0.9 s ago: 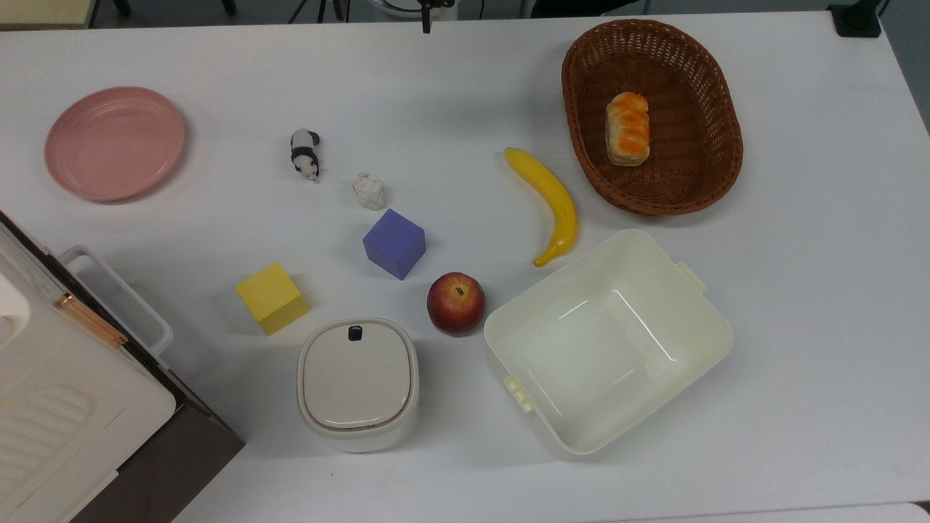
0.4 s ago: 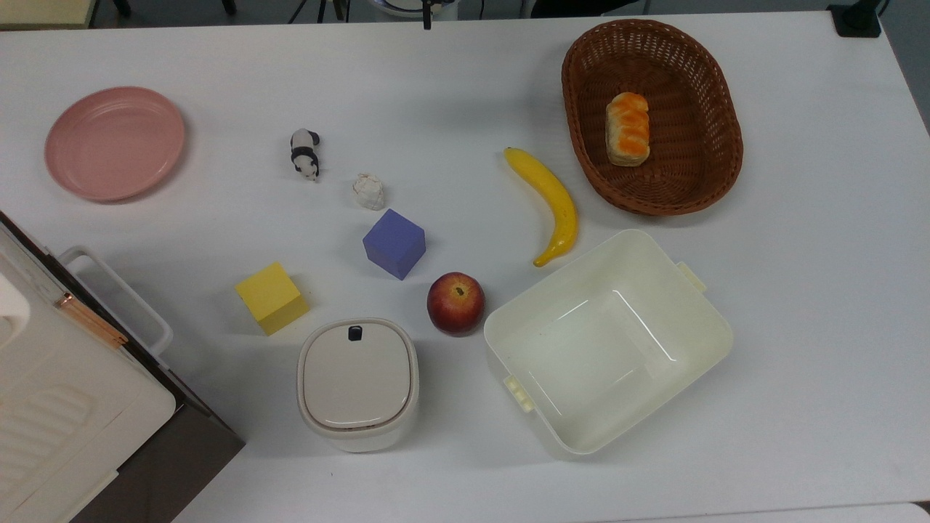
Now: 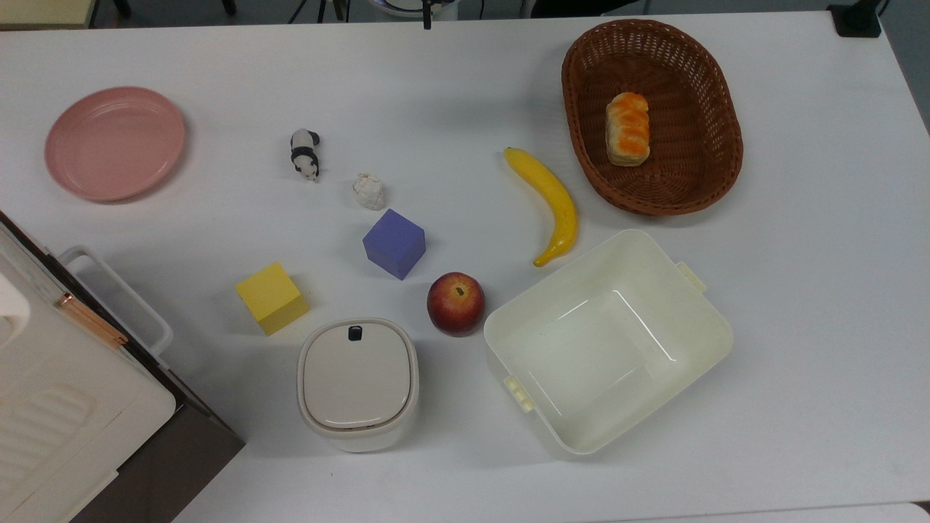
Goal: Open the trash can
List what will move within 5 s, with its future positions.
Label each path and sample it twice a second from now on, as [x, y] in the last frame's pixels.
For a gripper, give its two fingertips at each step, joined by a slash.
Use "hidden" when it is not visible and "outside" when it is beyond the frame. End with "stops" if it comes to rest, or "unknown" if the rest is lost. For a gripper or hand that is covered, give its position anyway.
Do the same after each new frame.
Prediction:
gripper: [347, 18]/[425, 26] [352, 17]/[430, 25] [344, 15]/[422, 24] [339, 9]/[416, 19] [353, 27]/[401, 32] [375, 39]/[378, 39] [377, 115]/[384, 116] [369, 205]/[376, 206] [359, 283]/[366, 285] [352, 315]/[359, 316] [341, 323]/[348, 324]

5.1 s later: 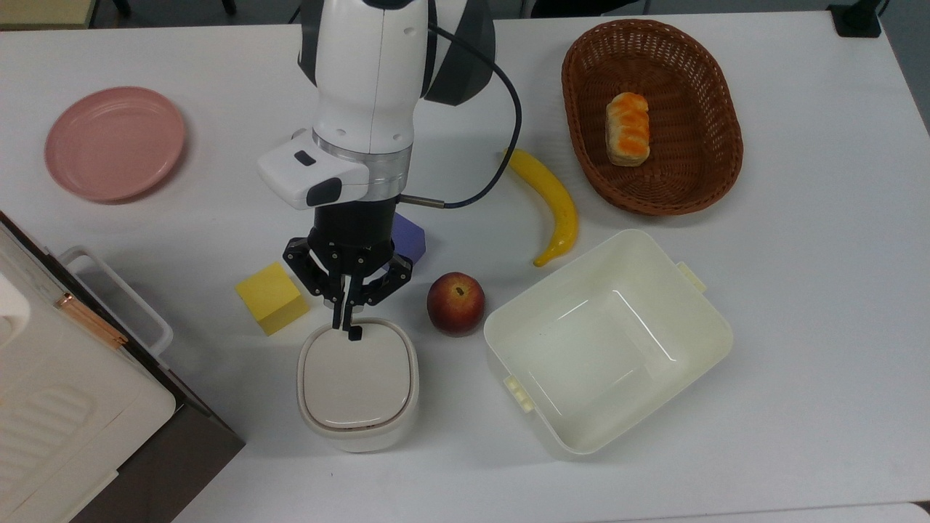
gripper: [339, 326]/[346, 328] [337, 334]/[344, 335] [339, 338]/[346, 339] [339, 338]/[346, 339] [339, 340]/[345, 341] [329, 338]/[336, 340] [342, 279]/[351, 282] [406, 159]/[416, 161] [353, 50]/[401, 59] [336, 14]/[416, 30] [337, 12]/[416, 26]

